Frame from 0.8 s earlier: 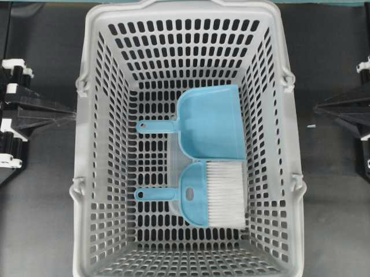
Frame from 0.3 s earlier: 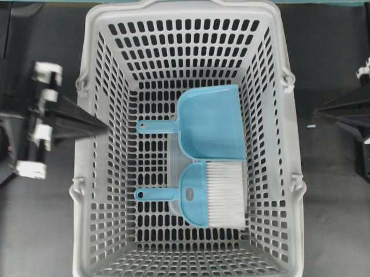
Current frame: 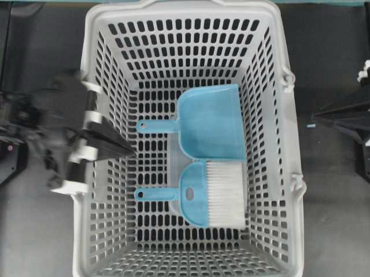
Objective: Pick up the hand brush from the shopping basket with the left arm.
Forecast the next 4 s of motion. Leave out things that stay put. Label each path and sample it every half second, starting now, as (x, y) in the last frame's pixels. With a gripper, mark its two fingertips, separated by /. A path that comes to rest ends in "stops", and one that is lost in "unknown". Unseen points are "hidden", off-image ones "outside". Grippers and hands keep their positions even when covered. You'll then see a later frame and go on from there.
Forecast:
blue hand brush with white bristles: (198, 194) (198, 194) (198, 194) (198, 194) (198, 194) (198, 194) (202, 190) (207, 186) (212, 183)
robot's left gripper: (135, 152)/(134, 156) (158, 161)/(157, 171) (163, 160)/(162, 203) (164, 174)/(164, 214) (160, 179)/(160, 217) (163, 194)/(163, 207) (165, 197)/(164, 211) (168, 182)/(167, 199) (168, 182)/(167, 200)
robot's right gripper: (324, 127)/(323, 119) (327, 149)/(322, 103) (331, 148)/(326, 102) stops

